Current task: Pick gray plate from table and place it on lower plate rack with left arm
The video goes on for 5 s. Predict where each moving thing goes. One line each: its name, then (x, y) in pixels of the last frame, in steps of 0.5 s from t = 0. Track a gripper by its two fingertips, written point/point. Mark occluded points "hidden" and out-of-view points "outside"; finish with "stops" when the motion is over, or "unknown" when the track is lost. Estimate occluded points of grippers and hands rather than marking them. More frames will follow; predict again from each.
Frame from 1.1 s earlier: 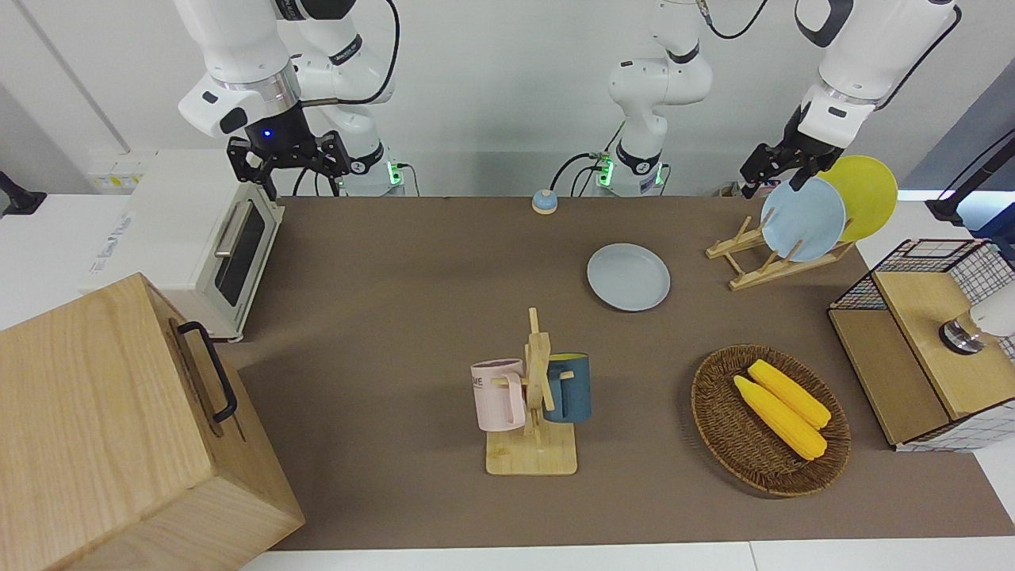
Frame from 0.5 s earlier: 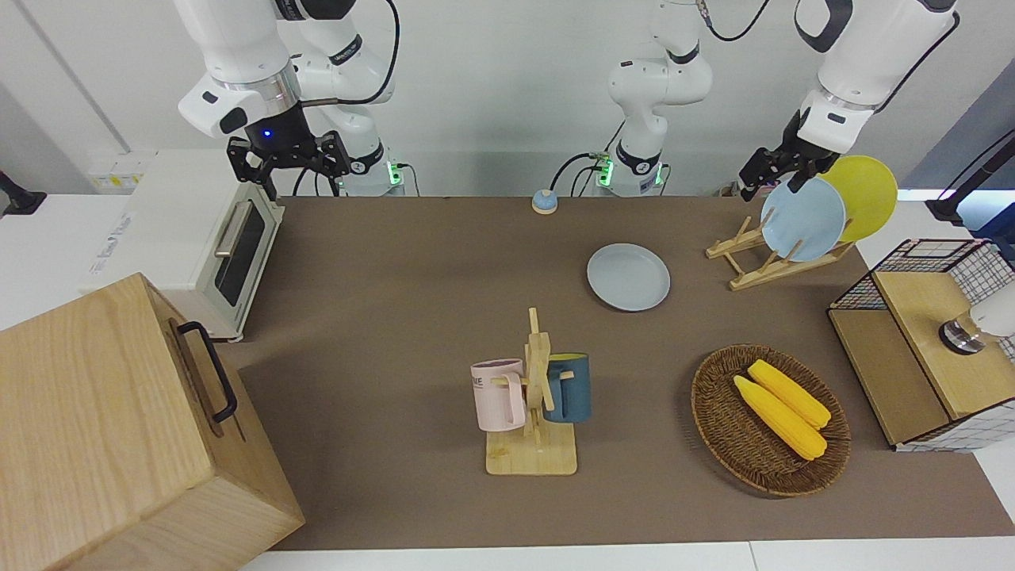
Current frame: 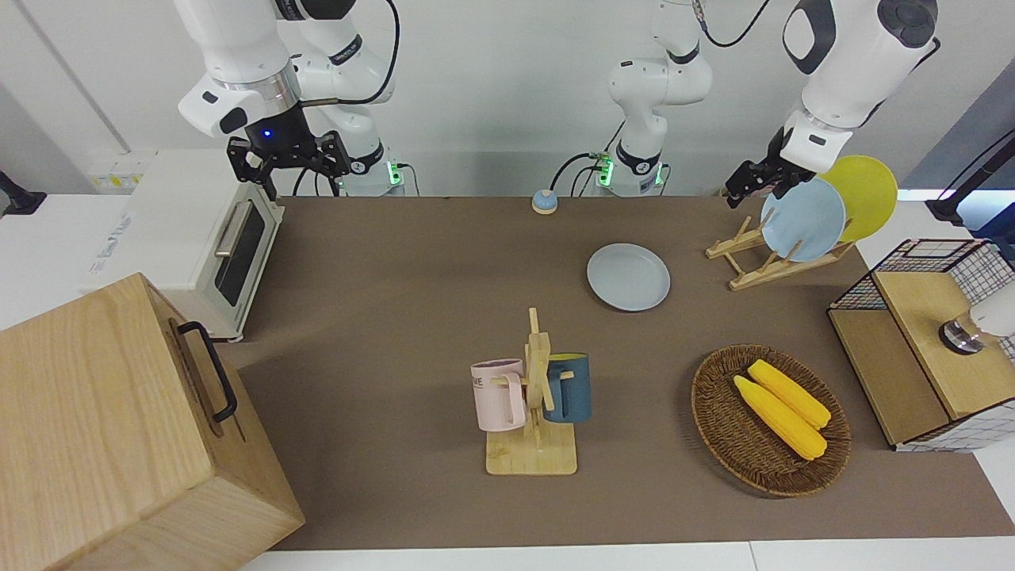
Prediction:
gray plate: (628, 276) (628, 276) (628, 276) (628, 276) (628, 276) (629, 280) (631, 282) (634, 283) (636, 284) (657, 279) (687, 267)
right gripper: (730, 206)/(771, 200) (696, 235)/(728, 229) (669, 255)/(688, 254) (656, 267)/(665, 270) (650, 274)/(655, 281) (656, 273)/(659, 277) (659, 272)/(661, 275) (661, 271)/(664, 275) (664, 270)/(667, 273) (686, 259)/(689, 263) (710, 242)/(713, 245)

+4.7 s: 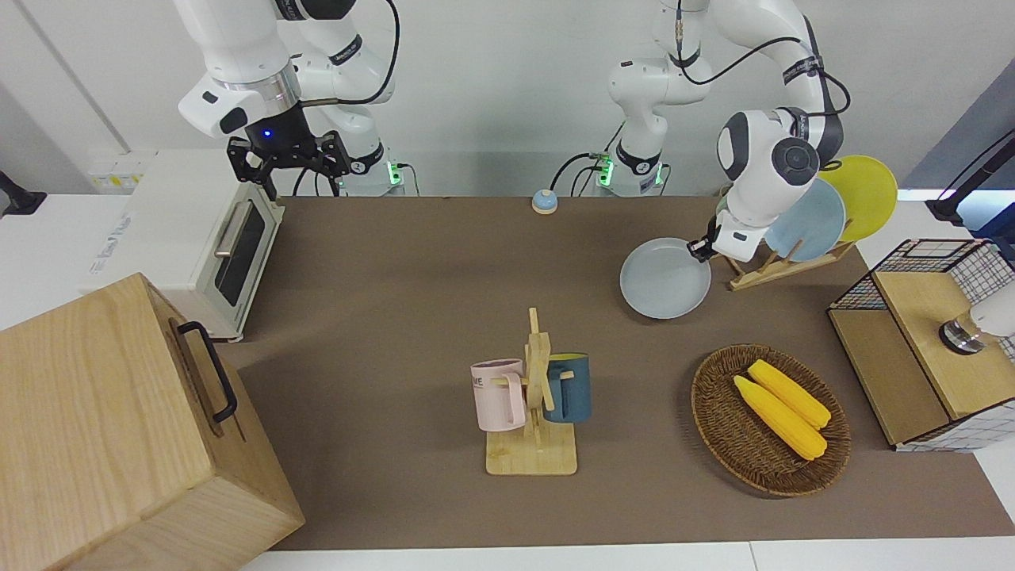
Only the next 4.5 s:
gray plate: (665, 278) (698, 262) (723, 249) (747, 237) (771, 225) (763, 236) (758, 239) stops
right gripper: (695, 255)/(698, 259) (717, 236)/(720, 239) (735, 220)/(738, 223) (752, 205)/(755, 208) (769, 190)/(772, 194) (766, 201)/(769, 204) (760, 203)/(768, 206) (749, 207)/(762, 210) (720, 225)/(739, 229) (744, 211)/(776, 209)

